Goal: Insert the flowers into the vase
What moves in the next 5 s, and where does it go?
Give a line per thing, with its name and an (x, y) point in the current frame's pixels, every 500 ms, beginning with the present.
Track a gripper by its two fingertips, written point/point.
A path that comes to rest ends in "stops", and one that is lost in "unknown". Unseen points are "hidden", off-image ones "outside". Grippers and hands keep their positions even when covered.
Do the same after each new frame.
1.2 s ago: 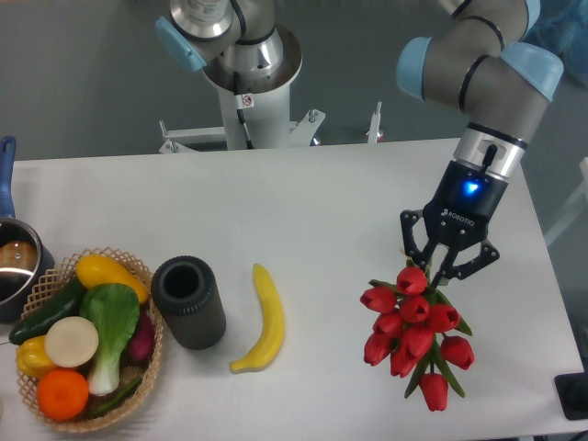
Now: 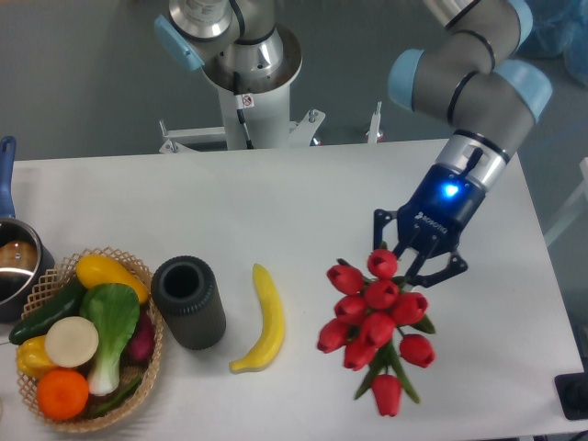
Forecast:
red tulip bouquet: (378, 324) (290, 306) (165, 269) (132, 228) (115, 201) (126, 200) (130, 204) (134, 211) (141, 222) (162, 241) (176, 256)
gripper: (393, 303)/(377, 292) (312, 304)/(297, 289) (206, 283)/(194, 265) (147, 245)/(138, 227) (145, 244)/(137, 226) (149, 241)/(141, 224) (151, 247)/(143, 231) (153, 249)/(145, 233) (157, 257)/(149, 240) (175, 270)/(167, 254) (188, 282)/(179, 266)

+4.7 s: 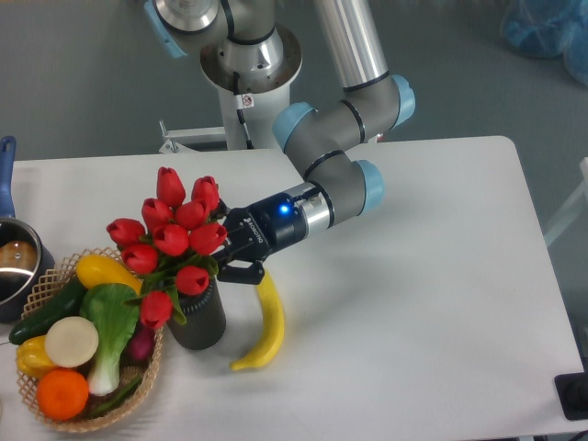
red tulip bouquet: (175, 250) (176, 261) (166, 264) (160, 267) (157, 271) (163, 275) (165, 278) stops
gripper: (186, 274)/(177, 258) (185, 282)/(176, 266) (173, 282)/(165, 267) (174, 284)/(165, 266) (178, 288)/(164, 262) (181, 294)/(165, 264) (195, 301)/(167, 250) (245, 303)/(212, 257) (284, 302)/(248, 260) (365, 269)/(318, 236) (470, 198)/(416, 182)

